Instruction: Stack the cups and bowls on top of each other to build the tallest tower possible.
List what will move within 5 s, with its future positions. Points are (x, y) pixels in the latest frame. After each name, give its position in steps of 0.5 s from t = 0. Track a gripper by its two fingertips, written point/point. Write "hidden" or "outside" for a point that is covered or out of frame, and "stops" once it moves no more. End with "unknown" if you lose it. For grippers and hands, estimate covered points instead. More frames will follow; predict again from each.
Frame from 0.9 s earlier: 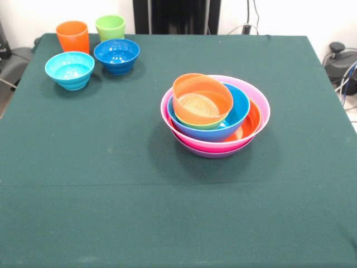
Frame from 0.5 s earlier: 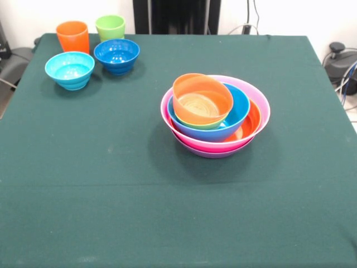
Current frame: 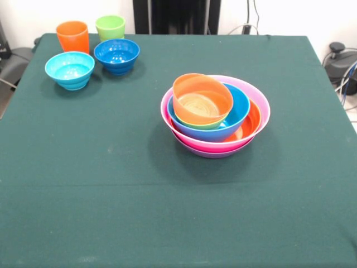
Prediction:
gripper: outside outside outside outside (129, 4)/(116, 7) (127, 13)/(115, 16) (129, 17)/(116, 20) (129, 15)/(116, 19) (126, 7)/(114, 10) outside/(114, 2) outside

